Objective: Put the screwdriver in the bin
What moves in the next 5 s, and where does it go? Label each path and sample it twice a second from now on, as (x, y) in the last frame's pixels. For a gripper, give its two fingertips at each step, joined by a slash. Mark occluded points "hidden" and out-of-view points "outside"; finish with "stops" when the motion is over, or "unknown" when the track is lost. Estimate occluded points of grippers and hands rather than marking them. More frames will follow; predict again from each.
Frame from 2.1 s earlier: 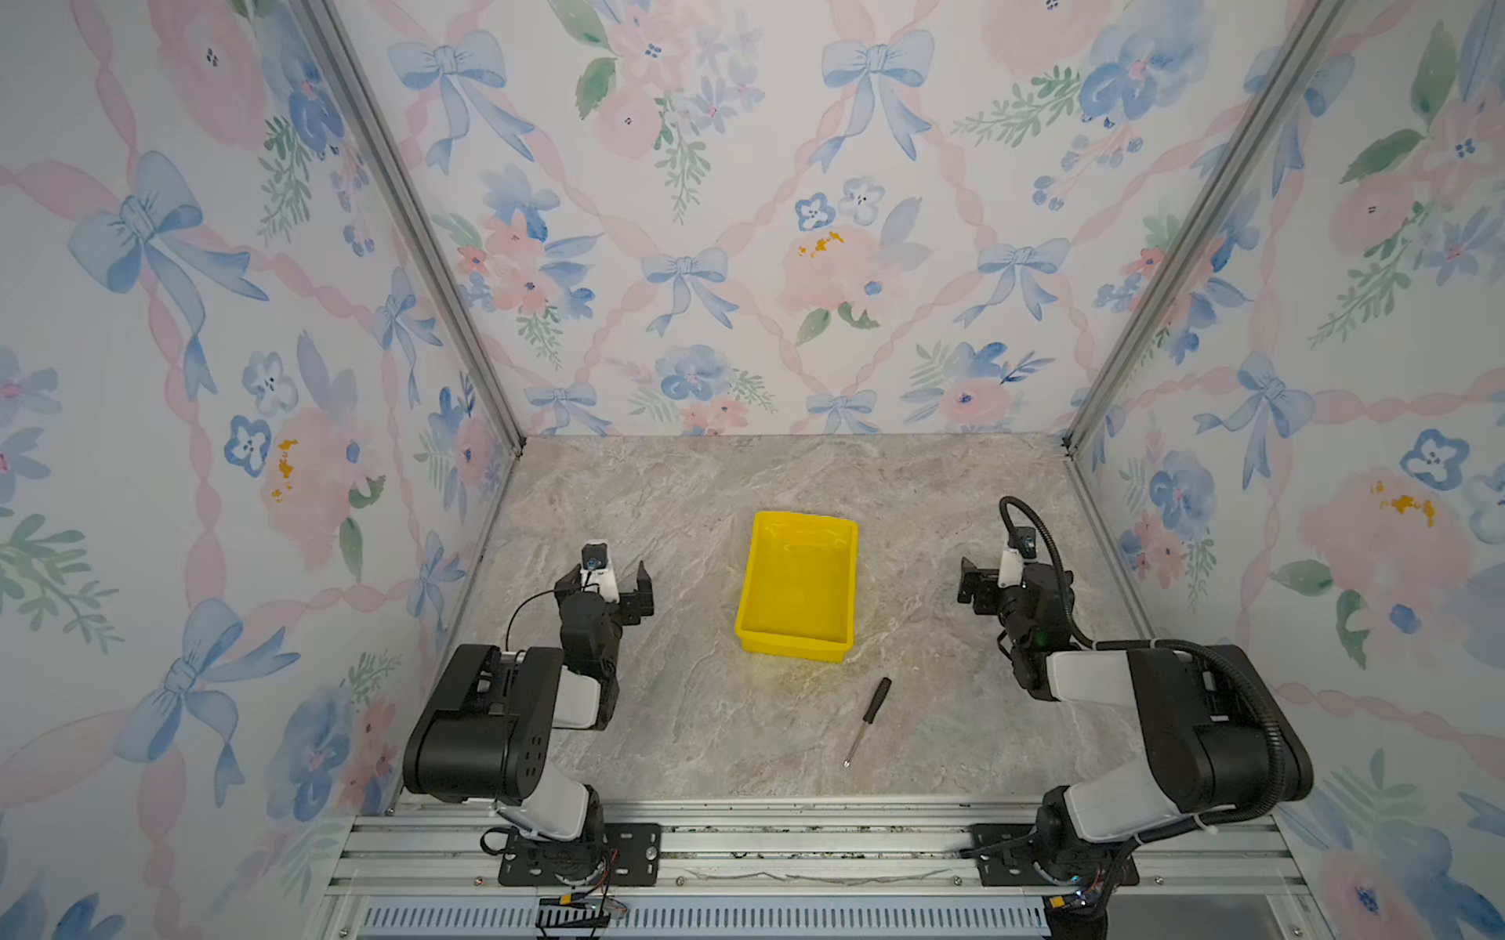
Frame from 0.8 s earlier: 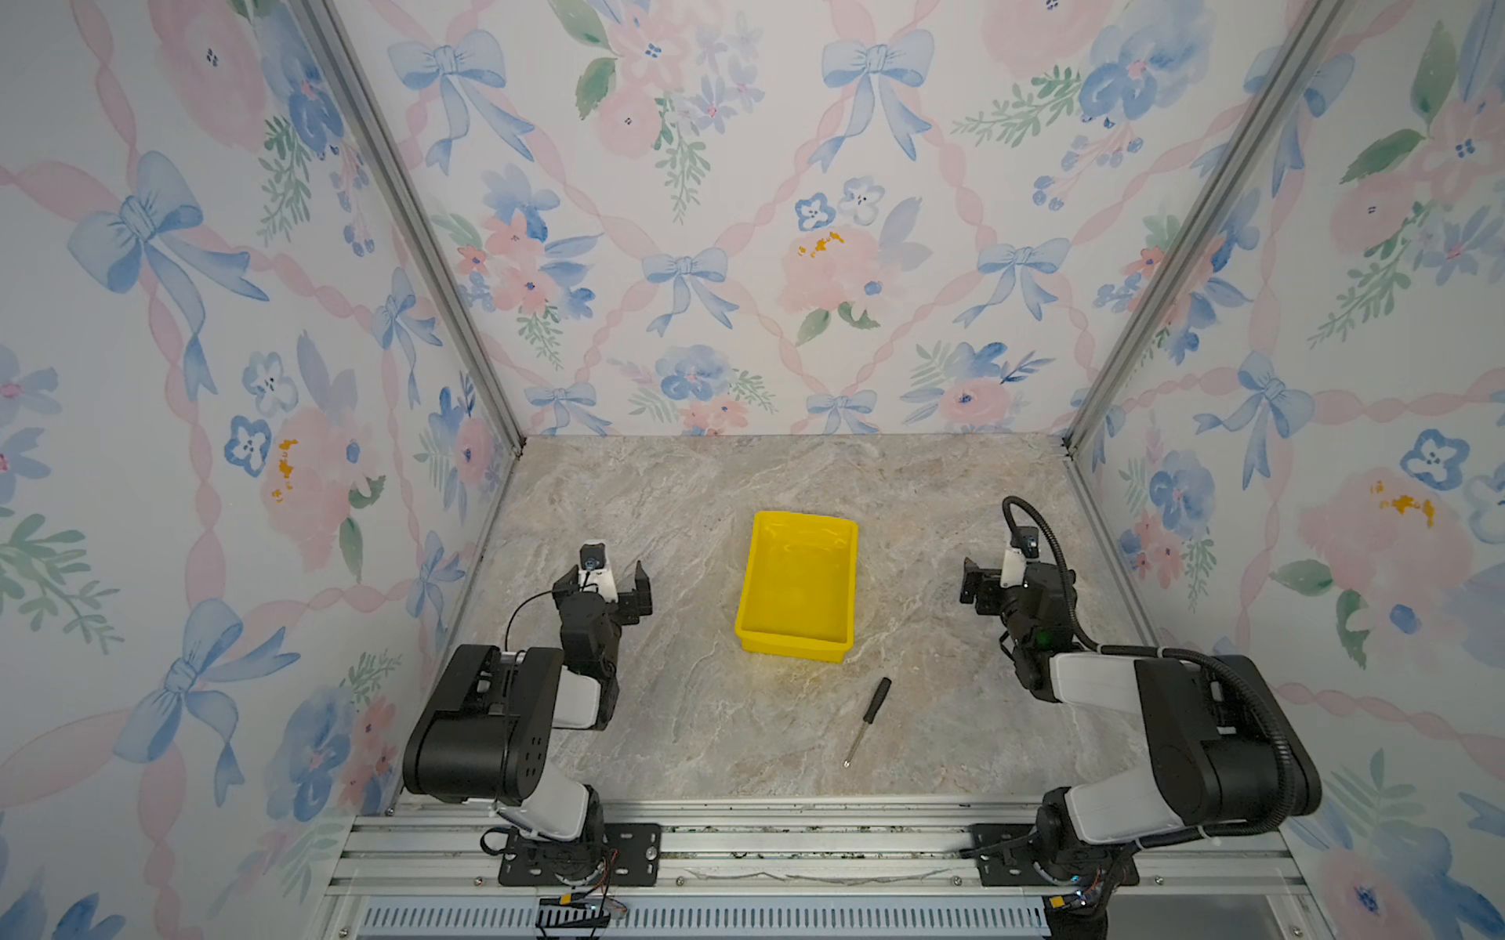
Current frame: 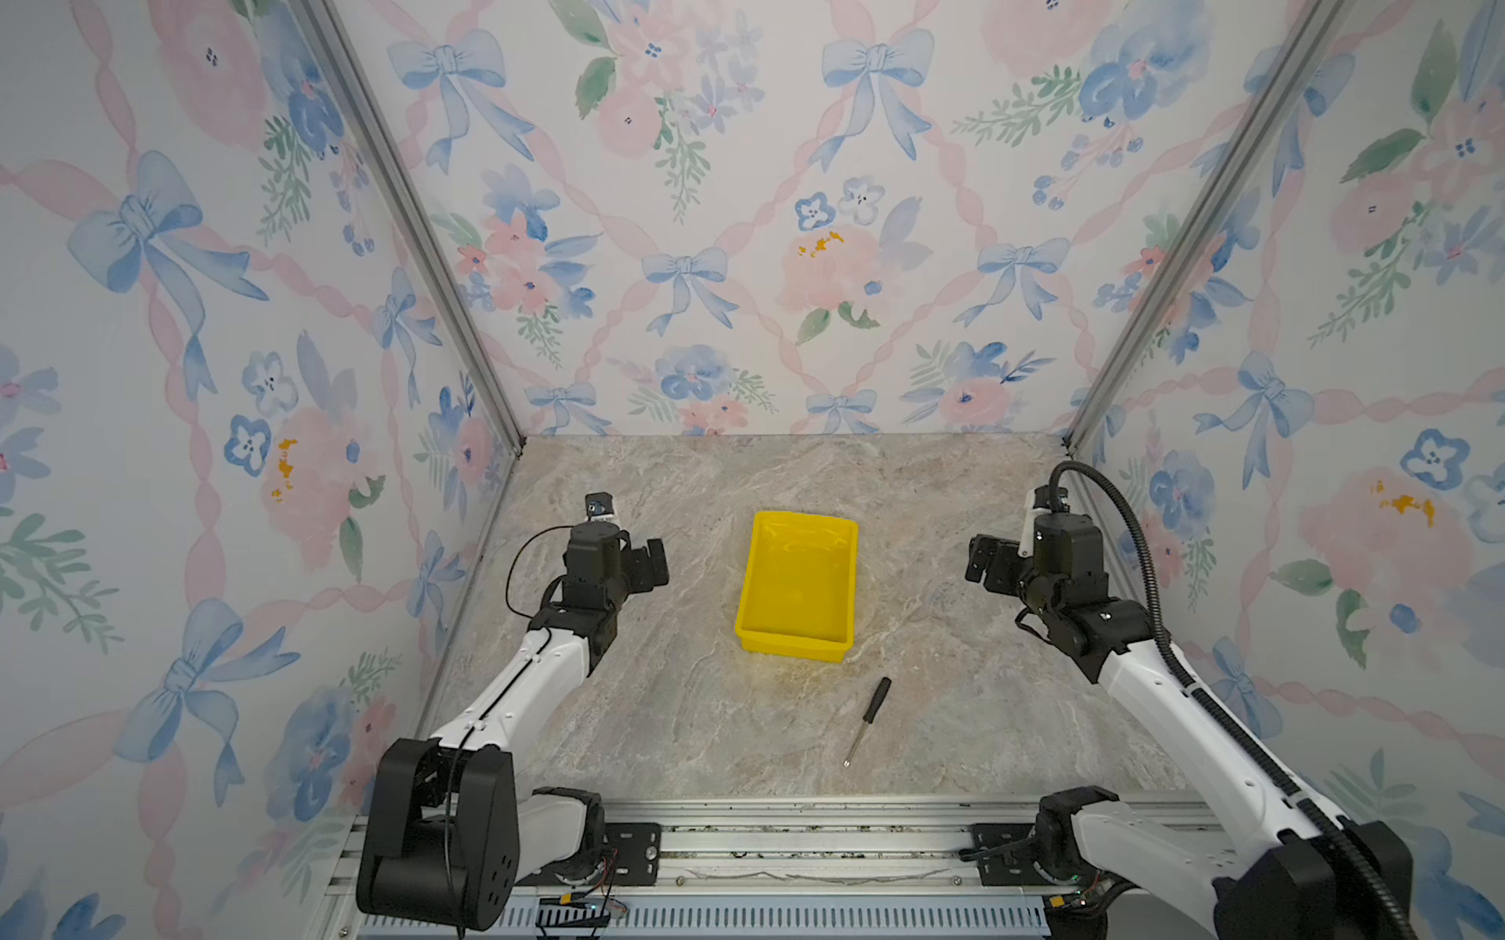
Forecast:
black-handled screwdriver: (868, 719) (868, 719) (868, 719) (868, 719) (868, 719) (875, 725) (883, 715) (882, 688) (848, 618) (818, 595) (802, 587)
left gripper: (600, 543)/(661, 540) (704, 612)/(753, 626) (753, 649)/(797, 674) (745, 672)/(788, 698) (744, 668)/(786, 694) (740, 667)/(782, 691) (738, 662)/(780, 687) (736, 656)/(778, 680) (733, 653)/(776, 674) stops
right gripper: (974, 538)/(1035, 543) (947, 619)/(999, 607) (913, 674)/(957, 655) (870, 698)/(912, 689) (866, 700)/(905, 698) (876, 705)/(896, 714) (879, 694)/(895, 696) (877, 667)/(894, 669) (843, 597)/(859, 600) (812, 575)/(828, 578) (798, 568)/(812, 571)

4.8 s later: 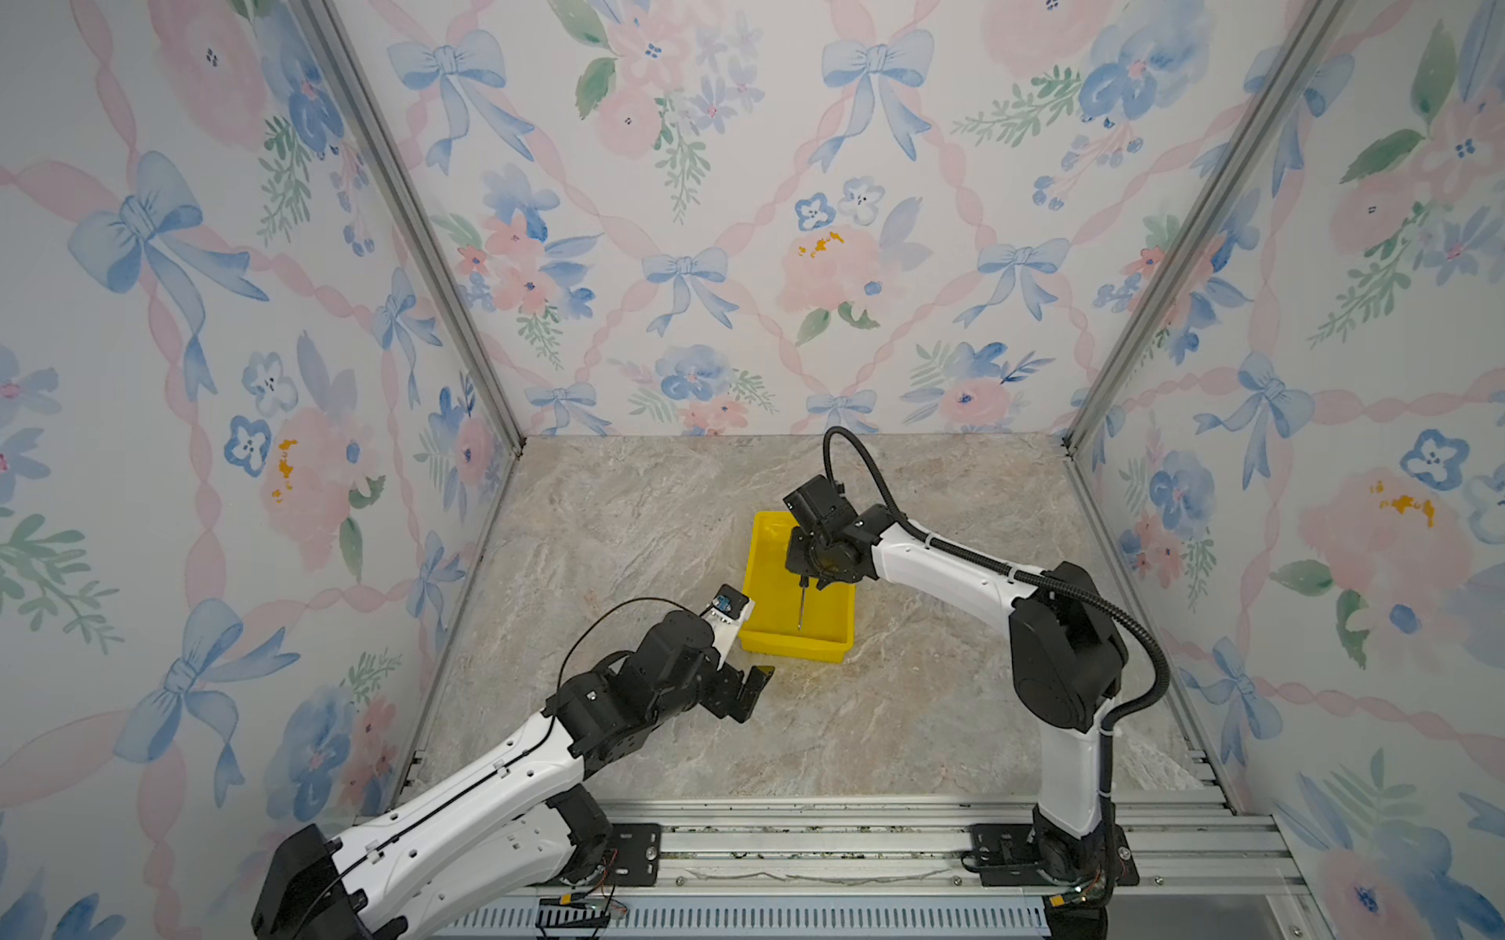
left gripper: (729, 649)/(774, 670) (725, 647)/(770, 667) (722, 646)/(767, 665) (720, 646)/(765, 665) (720, 646)/(764, 665) (720, 646)/(764, 665) (715, 642)/(760, 661) (700, 635)/(746, 652) (677, 614)/(729, 626) (649, 594)/(707, 602) (602, 590)/(666, 592)
right gripper: (799, 566)/(814, 569) (795, 571)/(810, 573) (790, 576)/(807, 578) (788, 574)/(805, 576) (784, 573)/(804, 576) (776, 572)/(808, 576) (784, 560)/(828, 565) (827, 570)/(874, 571) (921, 575)/(970, 574) (985, 580)/(1040, 578) (983, 578)/(1042, 578)

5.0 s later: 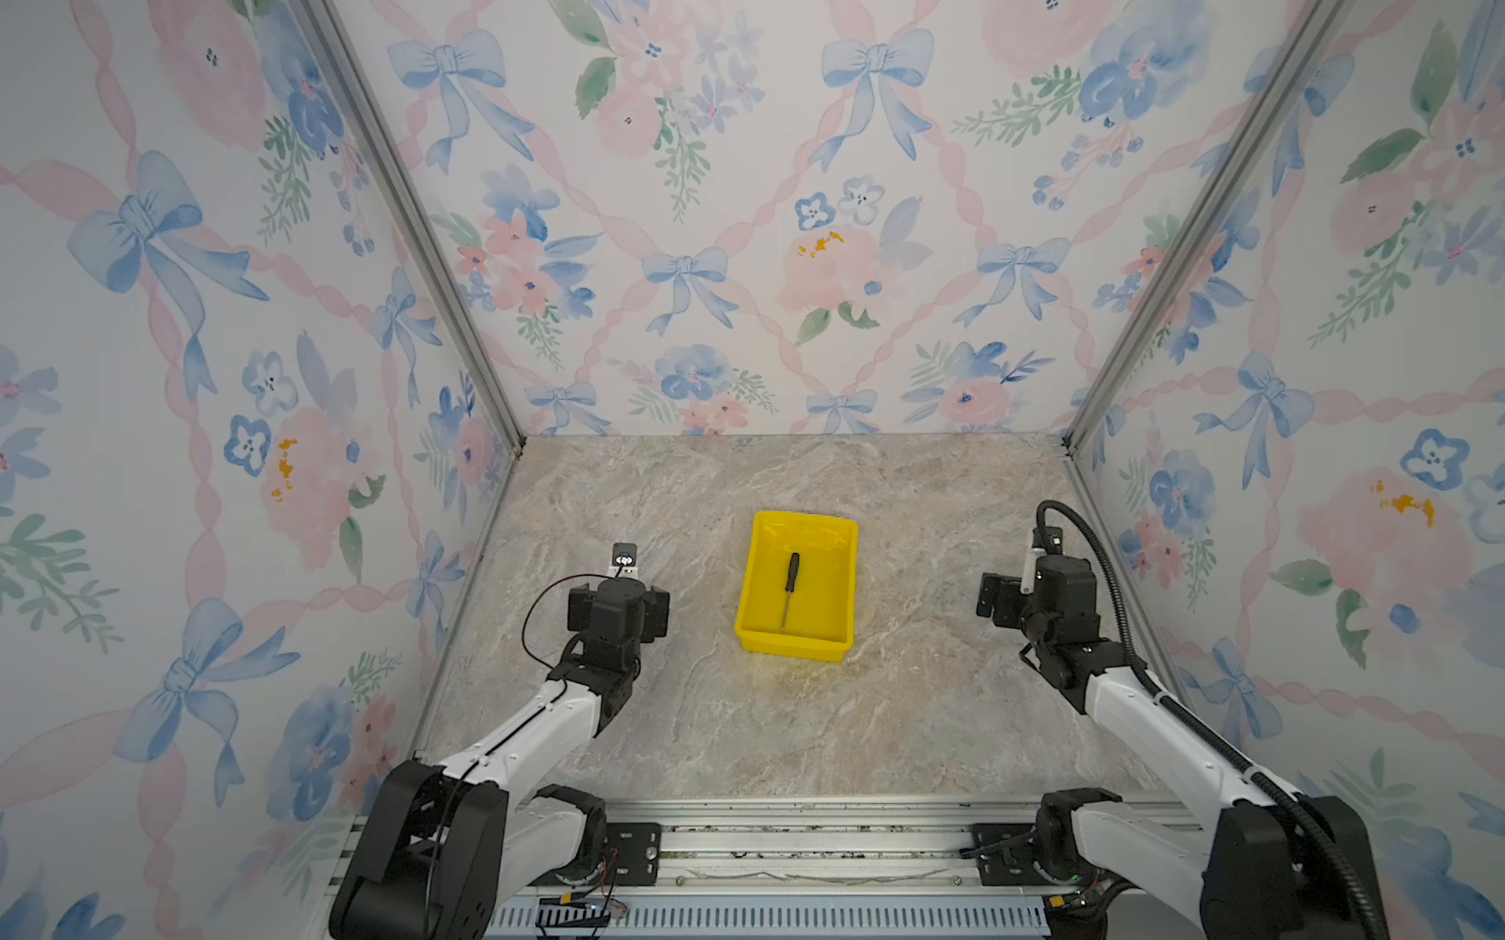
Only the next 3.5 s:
left gripper: (602, 590)/(666, 592) (587, 576)/(649, 577) (577, 567)/(639, 565) stops

